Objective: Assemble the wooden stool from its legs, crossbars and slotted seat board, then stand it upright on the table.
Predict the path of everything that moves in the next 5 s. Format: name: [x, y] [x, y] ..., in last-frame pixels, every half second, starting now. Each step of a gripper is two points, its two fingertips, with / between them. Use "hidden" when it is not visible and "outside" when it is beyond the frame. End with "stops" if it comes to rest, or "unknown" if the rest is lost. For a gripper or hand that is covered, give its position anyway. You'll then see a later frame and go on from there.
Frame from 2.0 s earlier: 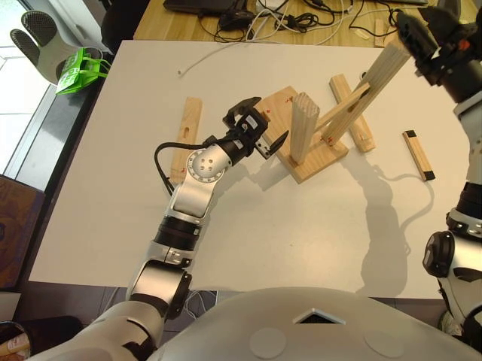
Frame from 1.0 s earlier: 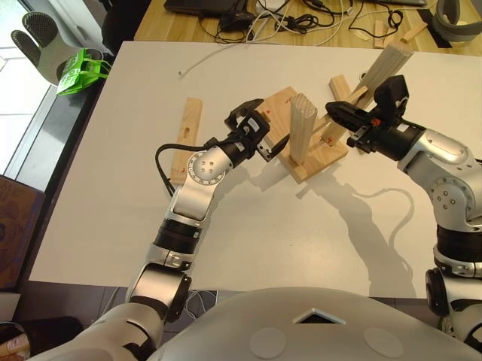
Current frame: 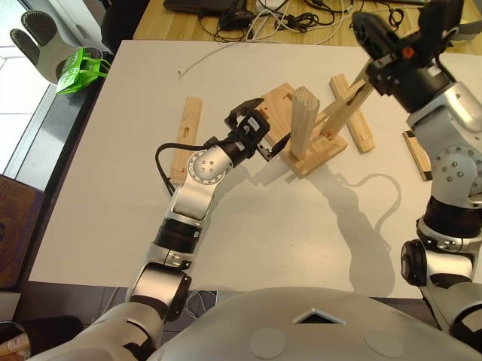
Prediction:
wooden stool seat with two legs and crossbar attached: [316, 116] [318, 118] [319, 121] [320, 123] [321, 123] [322, 124] [323, 125] [323, 125] [326, 112] [332, 100] [334, 99]
left gripper: [264, 99]/[290, 133] [242, 84]/[275, 114] [220, 70]/[259, 96] [199, 55]/[245, 77] [190, 50]/[238, 67] [195, 52]/[242, 70] [205, 61]/[249, 81] [210, 72]/[252, 93] [211, 77]/[251, 97] [211, 82]/[250, 101] [276, 95]/[305, 125]
right gripper: [353, 14]/[363, 12] [342, 44]/[351, 41] [331, 73]/[339, 71] [321, 95]/[329, 92] [325, 74]/[333, 73] [341, 38]/[349, 37] [328, 46]/[337, 45] [286, 136]/[294, 131] [286, 146]/[293, 143] [308, 127]/[315, 126] [315, 146]/[322, 141]

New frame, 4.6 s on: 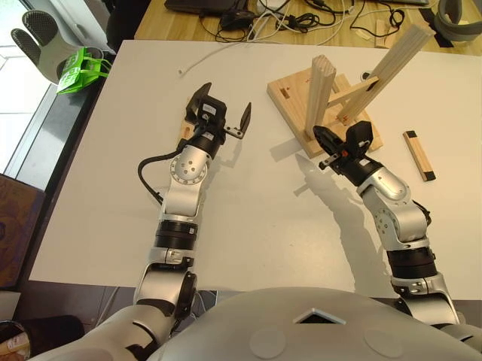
wooden stool seat with two legs and crossbar attached: [334, 99] [334, 99] [336, 105] [338, 110] [337, 105] [337, 104] [358, 118] [384, 135] [352, 139] [311, 143] [299, 128]
slotted wooden leg: [358, 112] [358, 112] [360, 112] [361, 111] [361, 111] [361, 111] [366, 108] [372, 104] [369, 106] stops
left gripper: [211, 83]/[250, 102] [292, 99]/[319, 131] [325, 90]/[352, 128] [366, 99]/[394, 136] [364, 86]/[392, 119] outside outside outside outside outside outside
right gripper: [313, 127]/[320, 126] [316, 151]/[322, 145] [328, 161]/[335, 155] [340, 175]/[347, 169] [299, 165]/[306, 156] [262, 129]/[271, 117] [308, 117]/[318, 107] [374, 113]/[385, 106] [314, 150]/[320, 146] [282, 165]/[283, 155] [289, 110]/[295, 99]

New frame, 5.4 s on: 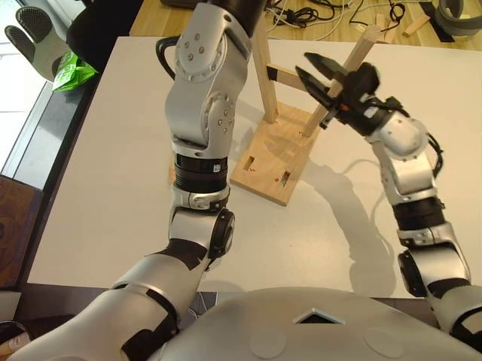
wooden crossbar with black ends: hidden hidden [419, 155] [425, 157] hidden hidden hidden hidden hidden [183, 81] [174, 104]
left gripper: outside outside outside outside outside outside outside outside outside [172, 44]/[186, 53] [164, 67]/[176, 74]
right gripper: [295, 67]/[304, 53] [356, 124]/[374, 118] [408, 171]/[430, 170] [419, 173]/[431, 172] outside [331, 0]/[345, 0] [322, 0]/[337, 0] [314, 6]/[345, 0] [310, 23]/[357, 3] [323, 73]/[373, 19] [324, 82]/[375, 22]

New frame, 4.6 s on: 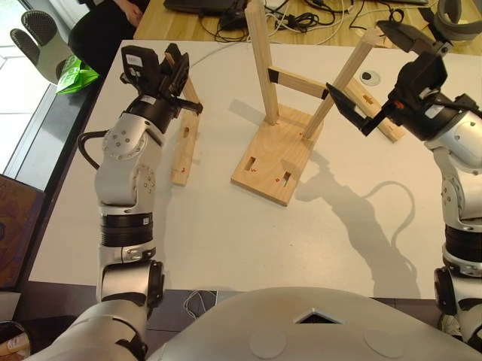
slotted wooden leg: [187, 141] [187, 141] [187, 141] [191, 143] [194, 144] [197, 145] [197, 146] [197, 145] [196, 144] [202, 143] [207, 141]
wooden crossbar with black ends: [183, 81] [174, 105] [176, 111] [180, 112] [184, 114] [185, 115] [183, 117] [181, 118] [182, 116] [213, 124] [236, 135]
left gripper: [172, 44]/[186, 53] [164, 69]/[176, 76] [162, 79]/[175, 84] [167, 82]/[184, 86] [172, 85]/[192, 87] [172, 80]/[194, 82] [162, 64]/[187, 66] [156, 54]/[182, 57] [133, 111]/[161, 114] [176, 110]/[201, 115] [194, 76]/[215, 85]
right gripper: [326, 83]/[377, 22] [324, 82]/[375, 22] [323, 83]/[374, 22] [320, 86]/[370, 25] [318, 88]/[366, 28] [315, 92]/[362, 32] [311, 96]/[357, 38] [308, 101]/[353, 45] stops

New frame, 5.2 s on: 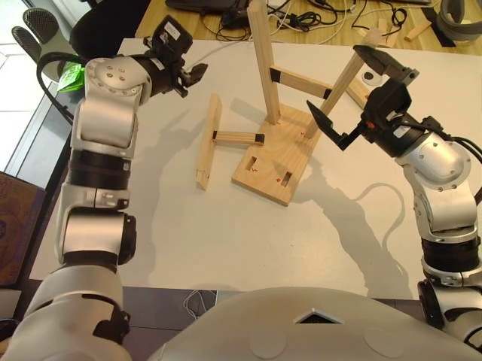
slotted wooden leg: [209, 141] [209, 141] [209, 141] [202, 144] [192, 149] [186, 149] [169, 92] [146, 26] [173, 58] [199, 93] [214, 105]
wooden crossbar with black ends: [239, 138] [239, 138] [239, 138] [233, 143] [222, 151] [216, 158] [203, 101] [183, 6] [211, 29] [239, 77] [256, 99]
left gripper: [186, 53]/[207, 65] [200, 73]/[215, 83] [214, 93]/[222, 100] [214, 110]/[220, 116] [205, 123]/[212, 131] [202, 130]/[209, 138] [204, 128]/[212, 136] outside [142, 26]/[161, 17] [175, 71]/[192, 57] [195, 86]/[212, 75]
right gripper: [307, 100]/[353, 47] [301, 113]/[347, 62] [296, 126]/[341, 78] [295, 132]/[339, 86] [296, 135]/[339, 89] [297, 136]/[340, 91] [302, 127]/[348, 82] [317, 134]/[352, 101] [334, 161]/[347, 146] [341, 163]/[348, 153] [341, 159]/[349, 149]

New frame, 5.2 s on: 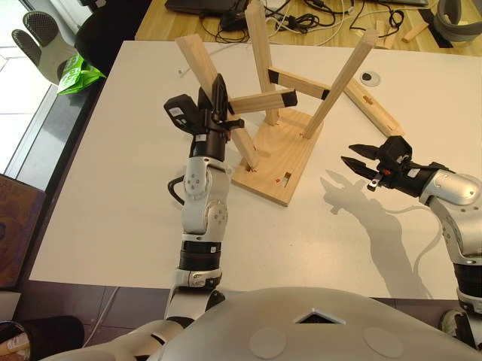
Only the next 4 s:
wooden stool seat with two legs and crossbar attached: [290, 120] [288, 121] [295, 117] [291, 109] [286, 102] [282, 96] [282, 96] [286, 96] [290, 95]
slotted wooden leg: [219, 103] [213, 107] [250, 109] [247, 102] [245, 95] [241, 89] [232, 90] [242, 92] [255, 92]
wooden crossbar with black ends: [263, 102] [257, 107] [291, 127] [289, 120] [287, 112] [285, 105] [279, 100] [285, 101] [297, 104]
left gripper: [202, 84]/[219, 74] [194, 89]/[212, 79] [239, 89]/[258, 86] [236, 80]/[255, 78] [233, 70]/[252, 70] [229, 64]/[248, 64] [218, 69]/[237, 63] [227, 73]/[245, 65] [243, 70]/[261, 67]
right gripper: [341, 156]/[349, 147] [343, 158]/[351, 147] [359, 153]/[366, 140] [361, 142]/[368, 129] [363, 132]/[370, 119] [364, 124]/[372, 111] [363, 125]/[370, 112] [365, 128]/[372, 115] [367, 131]/[374, 117]

